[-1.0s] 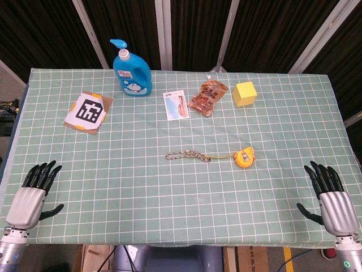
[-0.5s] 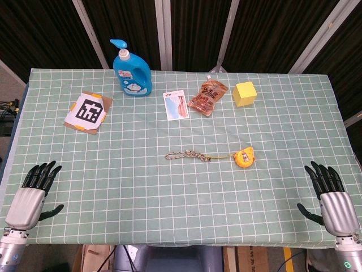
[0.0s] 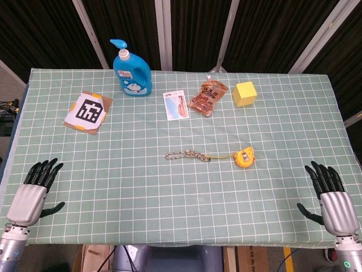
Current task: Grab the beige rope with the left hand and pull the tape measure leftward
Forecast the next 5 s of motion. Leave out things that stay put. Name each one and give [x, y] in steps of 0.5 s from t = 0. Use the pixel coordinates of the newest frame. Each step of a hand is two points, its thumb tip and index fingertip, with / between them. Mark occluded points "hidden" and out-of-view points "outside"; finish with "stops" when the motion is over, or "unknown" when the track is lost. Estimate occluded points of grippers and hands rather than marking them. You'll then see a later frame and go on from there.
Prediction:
yellow tape measure: [244, 158] [244, 158] [244, 158] [244, 158] [244, 158] [244, 158] [244, 158] [244, 158] [244, 158] [241, 157] [220, 155]
beige braided rope: [188, 155] [188, 155] [188, 155] [188, 155] [188, 155] [188, 155] [188, 155] [188, 155] [187, 155] [184, 150] [167, 140]
left robot hand: [64, 203]/[63, 164] [89, 176]/[94, 145] [134, 160]/[139, 142] [154, 158]/[158, 148] [162, 158]/[165, 152] [169, 158]/[171, 154] [168, 158]/[170, 155] [167, 158]/[169, 155] [166, 157]/[168, 154] [163, 148]/[164, 144] [145, 133]/[146, 130]

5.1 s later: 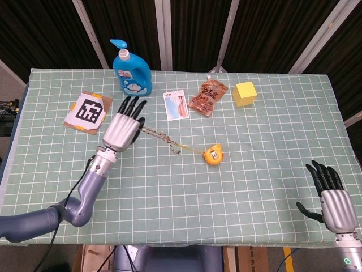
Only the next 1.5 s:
yellow tape measure: [213, 155] [155, 149] [113, 148] [102, 148]
beige braided rope: [161, 138] [103, 127] [78, 133] [78, 139]
left robot hand: [140, 130]/[141, 126] [81, 119]/[82, 116] [42, 132]/[41, 107] [47, 178]/[43, 138]

